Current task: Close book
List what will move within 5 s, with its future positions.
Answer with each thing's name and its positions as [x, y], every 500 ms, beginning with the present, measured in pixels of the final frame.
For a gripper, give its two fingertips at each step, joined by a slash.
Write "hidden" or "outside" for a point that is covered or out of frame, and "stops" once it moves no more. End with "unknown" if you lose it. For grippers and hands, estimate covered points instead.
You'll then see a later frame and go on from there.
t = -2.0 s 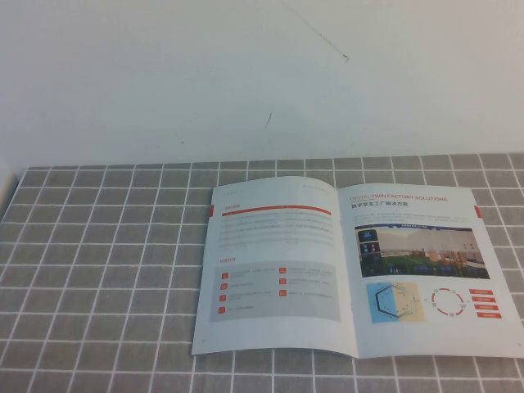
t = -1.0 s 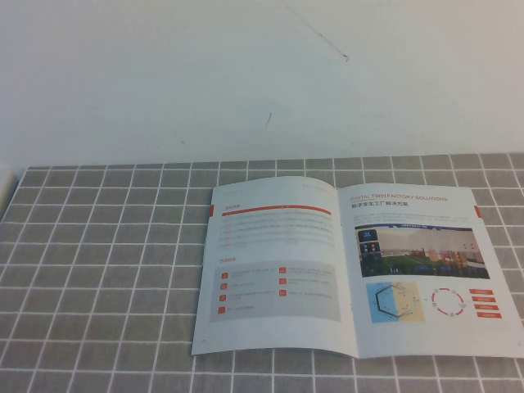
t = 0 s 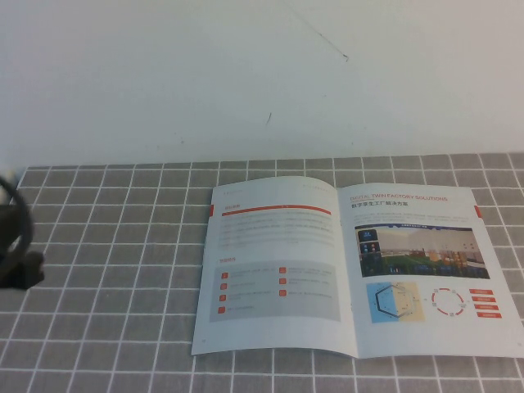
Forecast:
white paperback brochure: [352, 269] [352, 269] [352, 269] [352, 269] [365, 266] [361, 261] [352, 259] [352, 259] [380, 259] [414, 255] [426, 257]
left gripper: [42, 259]/[43, 277] [163, 236]/[160, 251] [224, 255]/[220, 267] [228, 262]/[225, 273] [253, 269]/[250, 281] [319, 220]/[317, 232] [319, 196]/[316, 209] [263, 216]/[260, 227] [289, 230]/[286, 241] [367, 208]/[365, 223] [403, 169]/[399, 185]
right gripper: outside [489, 269]/[496, 281] [474, 282]/[481, 295] [464, 290]/[470, 303] [463, 289]/[469, 302] [462, 289]/[469, 301] [462, 288]/[469, 300] [462, 288]/[469, 300] [462, 288]/[469, 300] [464, 291]/[471, 303] [490, 253]/[497, 265]

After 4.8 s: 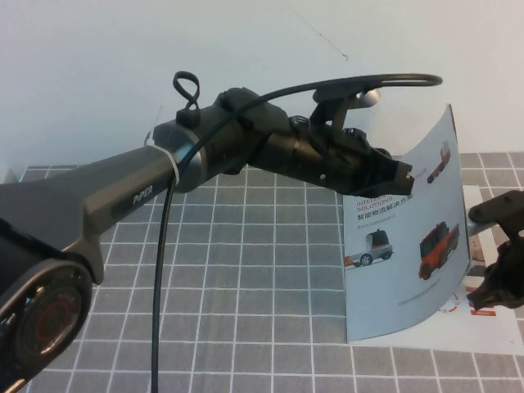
white paperback brochure: [423, 250] [428, 264] stops
left gripper: [412, 169]/[411, 188] [382, 154]/[374, 168] [310, 89]/[300, 105] [195, 112]/[191, 126] [84, 238]/[94, 247] [81, 248]/[92, 257] [78, 259]/[89, 268] [76, 265]/[88, 274] outside outside outside
right gripper: [468, 296]/[475, 308] [503, 220]/[511, 232] [467, 256]/[475, 270] [469, 240]/[477, 252] outside outside outside outside outside outside outside

